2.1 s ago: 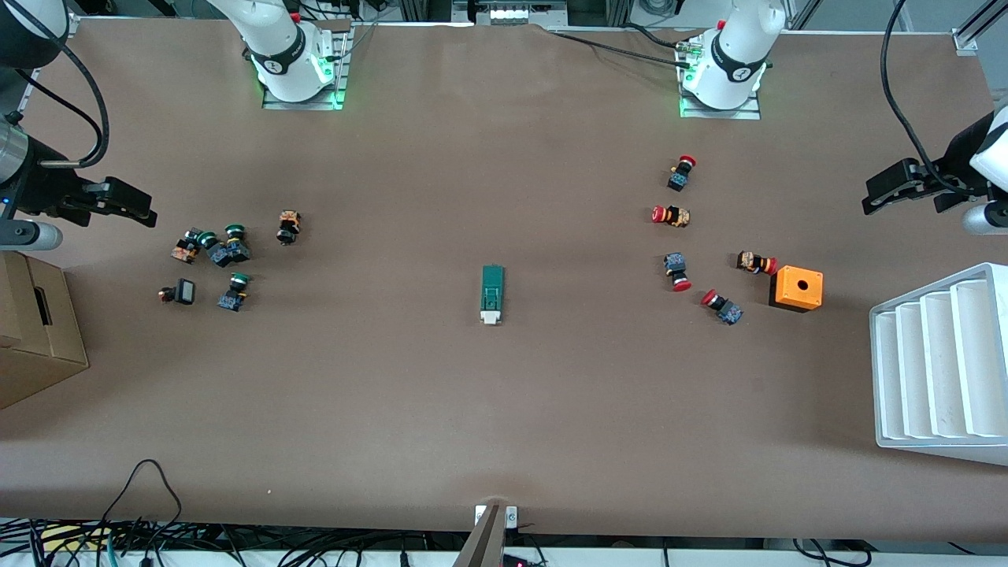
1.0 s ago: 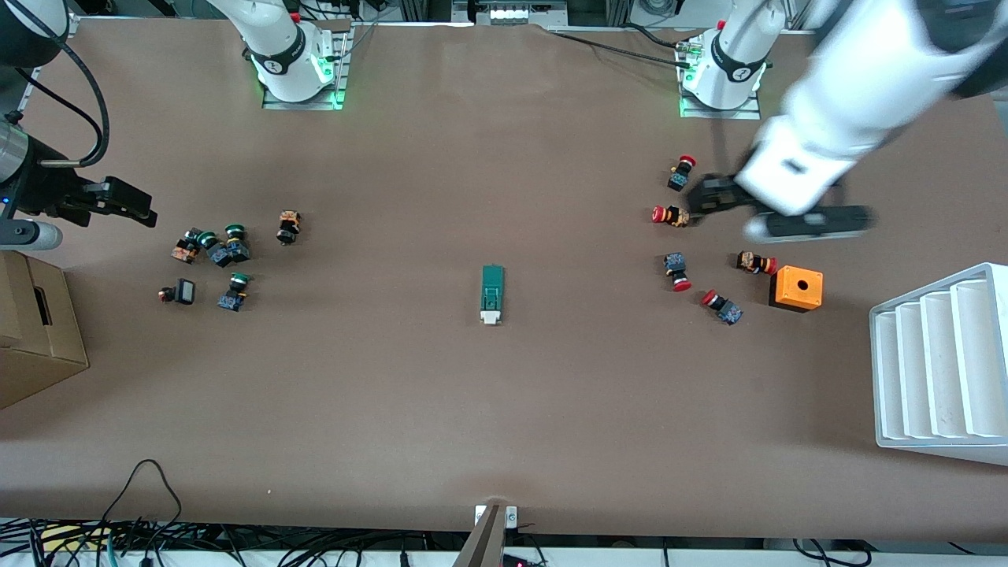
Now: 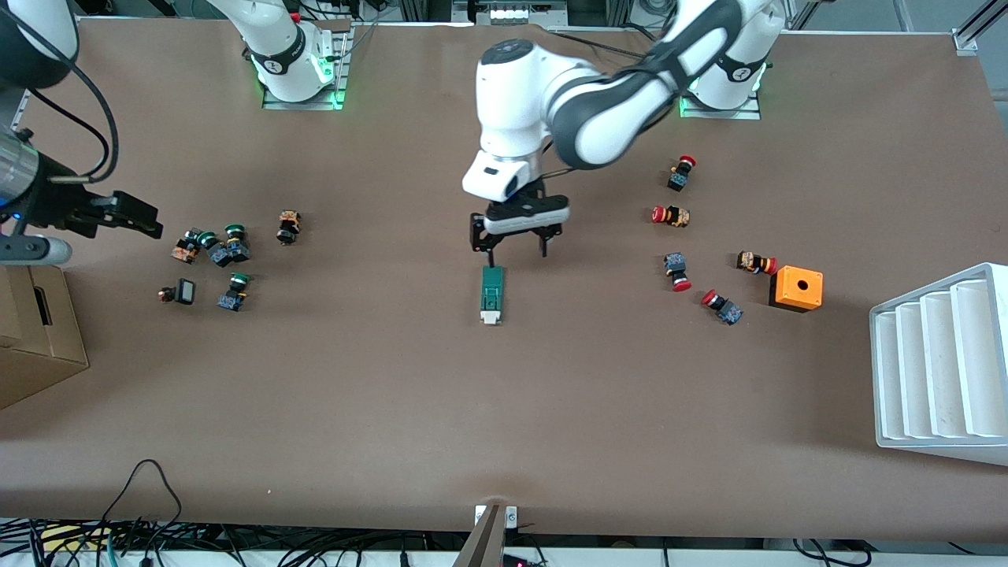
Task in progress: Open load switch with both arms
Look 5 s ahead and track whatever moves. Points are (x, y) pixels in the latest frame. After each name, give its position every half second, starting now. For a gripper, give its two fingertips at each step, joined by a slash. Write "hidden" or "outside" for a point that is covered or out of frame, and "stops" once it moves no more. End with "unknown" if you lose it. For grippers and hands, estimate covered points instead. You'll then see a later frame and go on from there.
robot's left gripper: (492, 264)/(540, 255) (468, 271)/(512, 269) (476, 279)/(517, 279) (468, 273)/(509, 274) (470, 276)/(510, 277) (478, 281)/(503, 282) stops
robot's right gripper: (97, 233)/(156, 234) (116, 249)/(173, 248) (183, 319)/(231, 319) (297, 355)/(334, 377) (384, 348)/(405, 384) (438, 330)/(446, 371) (474, 328)/(477, 358) (486, 322)/(488, 346) (486, 311)/(487, 336) (488, 304)/(490, 328) (491, 304)/(492, 325)

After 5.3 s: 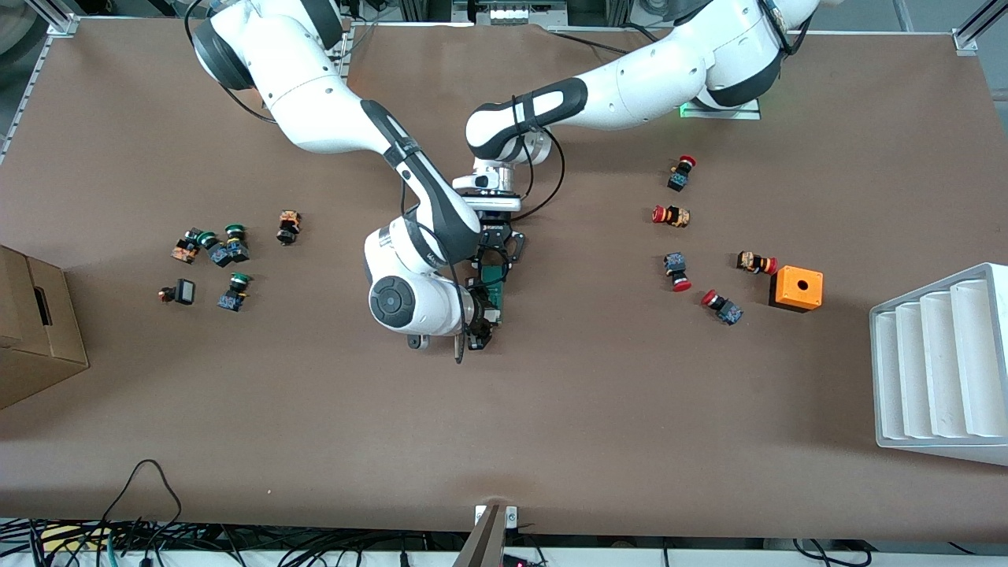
robot's right gripper: (492, 307)/(493, 323) (497, 299)/(499, 314) (496, 286)/(498, 302) (491, 283)/(494, 298) (489, 283)/(492, 296) (487, 281)/(490, 292) (489, 275)/(491, 287) (490, 272)/(492, 283) (490, 272)/(492, 281) (490, 273)/(492, 282) (481, 268)/(488, 296)

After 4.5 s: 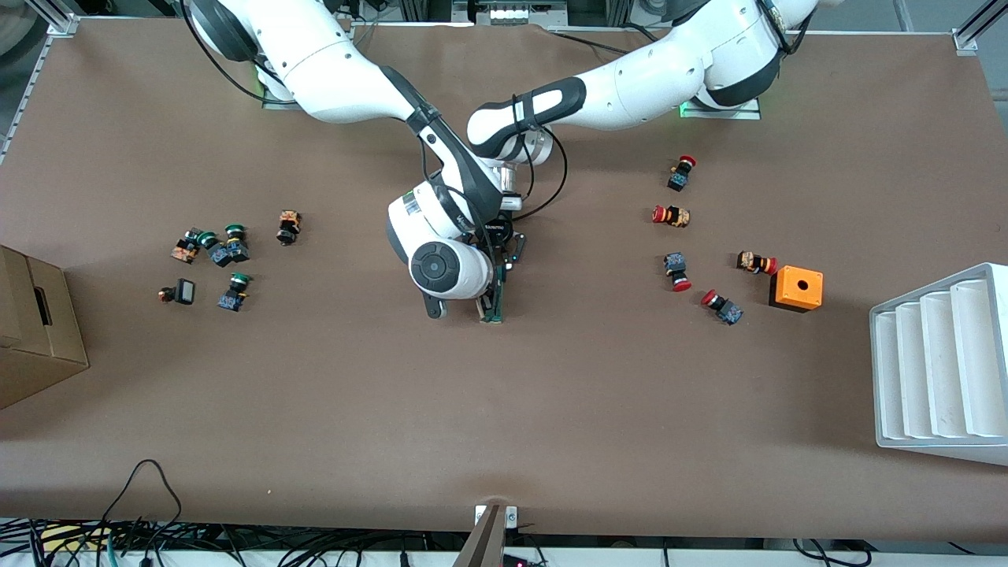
robot's left gripper: (481, 281)/(502, 282) (481, 281)/(502, 282) (480, 284)/(507, 285) (468, 278)/(508, 277) (457, 253)/(501, 250) (462, 240)/(511, 233) (538, 261)/(596, 256) (659, 271)/(720, 265) (769, 266)/(829, 259) (862, 236)/(924, 233) (878, 219)/(945, 224)
robot's right gripper: (490, 273)/(492, 282) (480, 268)/(487, 296) (401, 258)/(428, 298) (305, 250)/(343, 276) (194, 222)/(243, 227) (140, 219)/(194, 218) (137, 226)/(193, 224) (123, 222)/(182, 220) (117, 211)/(176, 209) stops

